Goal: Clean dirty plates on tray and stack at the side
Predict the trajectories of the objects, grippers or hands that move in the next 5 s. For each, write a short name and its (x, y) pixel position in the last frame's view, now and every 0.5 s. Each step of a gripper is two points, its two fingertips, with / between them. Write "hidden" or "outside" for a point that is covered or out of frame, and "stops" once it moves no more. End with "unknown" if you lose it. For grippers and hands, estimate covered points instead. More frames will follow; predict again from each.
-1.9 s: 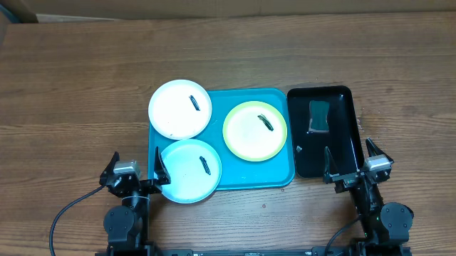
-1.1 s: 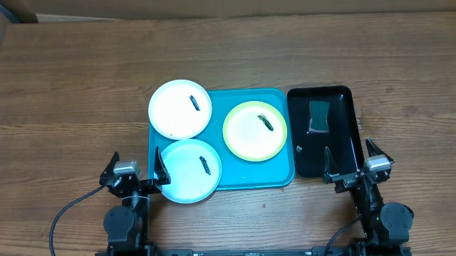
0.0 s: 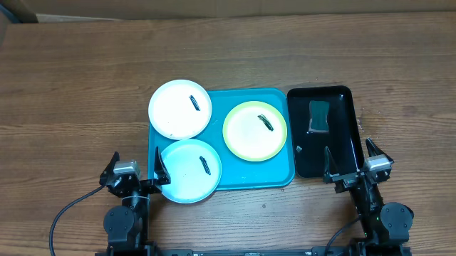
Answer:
robot's left gripper: (118, 153)/(156, 148) (135, 143)/(176, 151) (156, 93)/(186, 97) (198, 125)/(215, 123) (215, 133)/(229, 131) (214, 133)/(229, 131) (219, 134)/(231, 132) (220, 132)/(232, 131) (219, 132)/(232, 130) (219, 132)/(233, 130) (219, 131)/(229, 130)
robot's right gripper: (325, 148)/(365, 138) (325, 148)/(365, 138) (325, 148)/(365, 138) (325, 148)/(365, 138) (326, 147)/(364, 139) (336, 117)/(374, 118) (324, 97)/(347, 100) (318, 111)/(341, 113) (312, 120)/(329, 121) (312, 125)/(327, 125) (321, 128)/(322, 128)

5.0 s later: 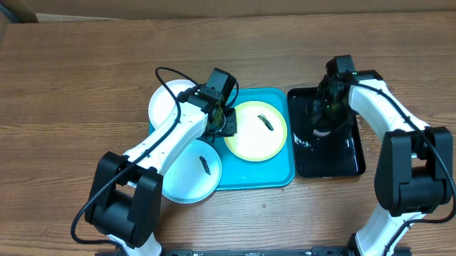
robot's left gripper: (219, 131)/(229, 130) (218, 137)/(226, 136) (220, 137)/(223, 136) (220, 138)/(222, 138) (219, 135)/(219, 135) (219, 133)/(221, 133) (220, 134)/(224, 133) stops
robot's right gripper: (321, 128)/(322, 128) (323, 120)/(323, 120) (323, 120)/(323, 120) (323, 120)/(323, 120) (325, 120)/(325, 121) (322, 129)/(323, 130) (319, 138)/(325, 138) (316, 134)/(327, 135) (313, 133)/(331, 134) (315, 131)/(330, 132) (315, 129)/(330, 129)

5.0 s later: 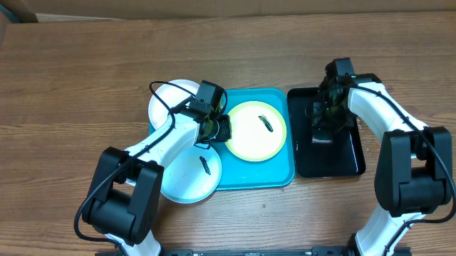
yellow plate: (255, 131) (255, 131) (255, 131) (252, 133) (247, 129) stops
green sponge: (322, 127) (322, 128) (324, 116) (319, 117) (320, 124) (280, 103) (269, 109) (267, 118) (266, 120) (260, 124) (247, 135)
robot's left gripper: (219, 135)/(225, 134) (219, 135)/(225, 135) (220, 136)/(222, 135) (219, 135)/(219, 135) (214, 132)/(214, 132) stops
robot's right gripper: (315, 129)/(330, 129) (323, 130)/(323, 130) (324, 116)/(324, 117) (319, 119)/(319, 118) (320, 125)/(320, 125) (280, 98)/(280, 98) (263, 112)/(263, 112) (267, 123)/(268, 123) (267, 121)/(267, 121) (259, 125)/(260, 125) (246, 141)/(246, 141)

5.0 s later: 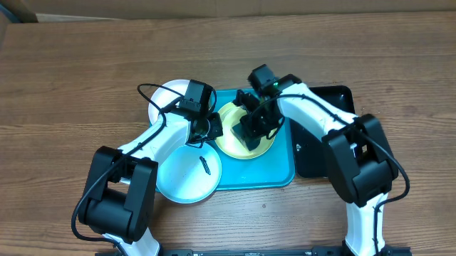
yellow plate: (245, 129) (246, 129) (246, 129) (246, 129) (247, 130) (248, 131) (248, 126) (256, 108) (287, 109) (317, 112) (334, 119)
green sponge: (247, 135) (256, 106) (289, 107) (324, 118) (323, 119) (322, 121) (321, 122) (321, 122) (321, 122) hidden hidden
robot's left gripper: (213, 133)/(214, 133) (214, 133)/(214, 133) (212, 134)/(215, 133) (212, 134)/(215, 133) (210, 135)/(217, 133) (211, 135)/(217, 134) (215, 134)/(215, 134) (216, 100)/(217, 100) (253, 96)/(253, 96) (284, 104)/(284, 104) (313, 109)/(313, 109)
robot's right gripper: (246, 141)/(246, 141) (256, 108)/(256, 108) (293, 108)/(293, 108) (322, 119)/(323, 119) (314, 113)/(334, 113) (333, 96)/(359, 103) (355, 94)/(386, 107) stops

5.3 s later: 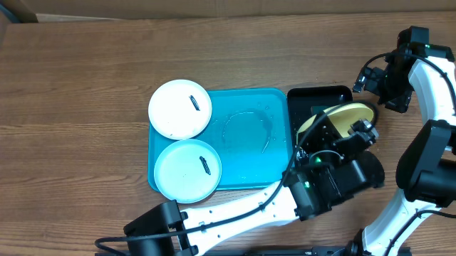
yellow plate: (335, 127) (334, 129) (327, 130) (271, 123) (181, 111) (107, 104) (99, 118) (100, 123) stops
robot's left gripper: (321, 114)/(321, 114) (322, 116)/(322, 116) (305, 116)/(305, 116) (263, 101)/(263, 101) (147, 94)/(147, 94) (75, 128)/(75, 128) (67, 143)/(80, 128) (108, 112)/(121, 101) (141, 112)/(156, 106) (144, 118)/(153, 115) (145, 119)/(153, 116)

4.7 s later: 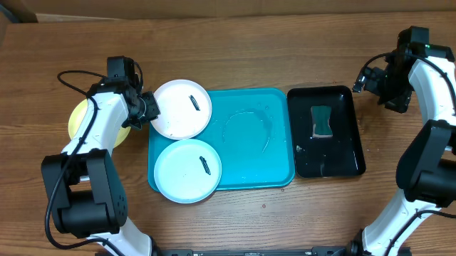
white plate: (180, 110) (180, 110) (180, 110) (180, 110) (182, 110) (209, 107) (226, 114) (239, 120) stops
robot's left gripper: (144, 117)/(152, 114) (145, 120)/(152, 117) (147, 122)/(152, 120) (148, 121)/(151, 119) (151, 120)/(151, 120) (179, 116)/(179, 116) (213, 125)/(214, 125) (206, 119)/(213, 117) (208, 121)/(214, 120) (206, 124)/(212, 123) (205, 130)/(210, 129)

